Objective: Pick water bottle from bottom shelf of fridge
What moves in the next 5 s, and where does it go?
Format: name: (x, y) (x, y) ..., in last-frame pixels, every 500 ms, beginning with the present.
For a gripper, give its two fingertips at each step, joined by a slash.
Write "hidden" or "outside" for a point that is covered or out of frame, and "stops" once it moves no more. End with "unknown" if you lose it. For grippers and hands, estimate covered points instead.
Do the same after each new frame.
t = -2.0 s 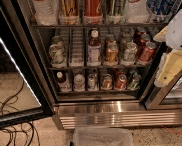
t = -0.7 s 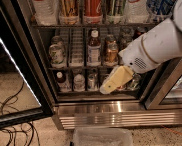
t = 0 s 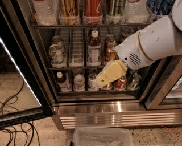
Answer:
robot gripper with yellow fingers: (94, 85)/(115, 48) (79, 96)/(102, 65) (68, 105)/(95, 76) (61, 114)/(90, 85) (53, 122)/(85, 94) (57, 122)/(91, 99) (64, 131)/(99, 118) (71, 132)/(108, 125) (72, 130)/(109, 123) (72, 122)/(108, 118) (72, 113)/(106, 113)

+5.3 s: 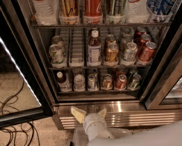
robot gripper with yellow fingers: (72, 108)/(106, 109) (72, 106)/(106, 108) (69, 103)/(102, 102) (63, 100)/(95, 96) (61, 100)/(94, 96) (60, 97)/(87, 93) (60, 93)/(84, 89) (61, 90)/(83, 86) (62, 89)/(84, 85) (62, 87)/(84, 83) (63, 85)/(84, 82)

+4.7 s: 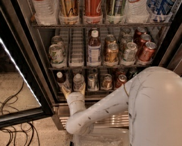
robot gripper with yellow fingers: (62, 86)/(84, 83) (64, 85)/(84, 82) (65, 84)/(84, 81) (67, 86)/(86, 84) (67, 84)/(84, 83) (68, 82)/(83, 81) (69, 82)/(83, 80) (70, 81)/(83, 80) (70, 81)/(84, 80) (70, 79)/(84, 78) (69, 78)/(84, 76)

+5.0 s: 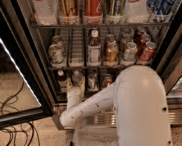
clear water bottle: (78, 80) (77, 80) (77, 80) (76, 81) (75, 82) (74, 84) (71, 88) (79, 87) (90, 84) (93, 83) (94, 83)
clear water bottle: (78, 73) (78, 73) (78, 73) (78, 74) (78, 74) (77, 75) (77, 76) (78, 77) (78, 81) stops
robot gripper with yellow fingers: (69, 78)/(84, 76) (70, 77)/(84, 76) (71, 78)/(82, 76) (70, 80)/(82, 78) (68, 81)/(81, 80) (66, 84)/(79, 83) (62, 88)/(76, 87) (72, 85)/(86, 84) (83, 79)/(98, 79) (87, 77)/(101, 77) (88, 76)/(102, 77)

